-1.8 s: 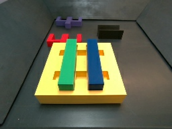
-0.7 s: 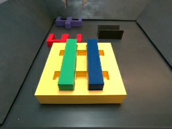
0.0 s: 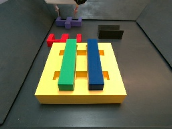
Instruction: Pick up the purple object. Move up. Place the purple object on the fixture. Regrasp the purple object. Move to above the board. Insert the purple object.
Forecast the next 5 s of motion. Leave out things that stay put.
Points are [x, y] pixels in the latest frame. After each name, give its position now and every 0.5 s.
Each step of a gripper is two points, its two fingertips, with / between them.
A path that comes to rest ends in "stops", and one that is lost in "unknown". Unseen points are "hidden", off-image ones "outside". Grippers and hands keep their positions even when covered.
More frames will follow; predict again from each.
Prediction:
purple three-pronged block: [69, 22] [69, 22] [69, 22] [68, 22] [67, 22] [68, 21] [70, 16] [74, 11] [81, 10] [88, 11] [94, 10]
two-finger robot gripper: [59, 17]/[75, 17] [60, 22]/[74, 23] [59, 26]/[74, 27] [61, 26]/[71, 26] [63, 26]/[69, 26] [64, 25]/[70, 26] [65, 20]/[73, 20] [68, 14]/[76, 15] [75, 13]/[83, 14] [82, 13]/[90, 14] [89, 11]/[98, 12]

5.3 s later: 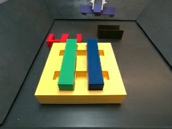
purple three-pronged block: [98, 11] [105, 11] [110, 12] [112, 16] [112, 21] [112, 24] [111, 27] stops
two-finger robot gripper: [93, 10]/[102, 10] [101, 9]/[110, 9] [107, 9]/[116, 9] [110, 12]/[119, 12] [110, 18]/[119, 18] [107, 20]/[121, 20] [105, 22]/[123, 22] [106, 18]/[124, 18] [106, 18]/[125, 18] [107, 17]/[124, 18] [105, 16]/[123, 17]

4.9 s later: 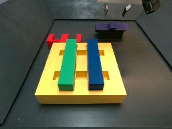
two-finger robot gripper: [105, 16]/[123, 17] [103, 16]/[121, 16] [102, 20]/[121, 20] [103, 25]/[121, 25] [103, 28]/[120, 28] [103, 28]/[120, 28] [106, 27]/[118, 27] [108, 26]/[117, 26] [109, 25]/[118, 25] [110, 25]/[118, 25] outside

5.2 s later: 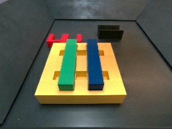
purple three-pronged block: hidden hidden hidden hidden hidden [80, 5] [78, 27] [82, 46] [82, 52] [81, 57] [81, 61]
two-finger robot gripper: outside outside outside outside outside outside [68, 20]/[89, 21] [73, 41]/[91, 41] [74, 47]/[91, 47] [74, 52]/[90, 52] [74, 56]/[90, 56]

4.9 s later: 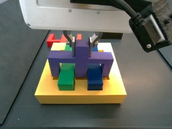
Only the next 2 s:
purple three-pronged block: [81, 60] [82, 61] [80, 62] [81, 66] [81, 68]
two-finger robot gripper: [74, 56]/[90, 56] [74, 57]/[90, 57] [72, 58]/[88, 59] [73, 62]/[89, 63] [74, 65]/[89, 65]

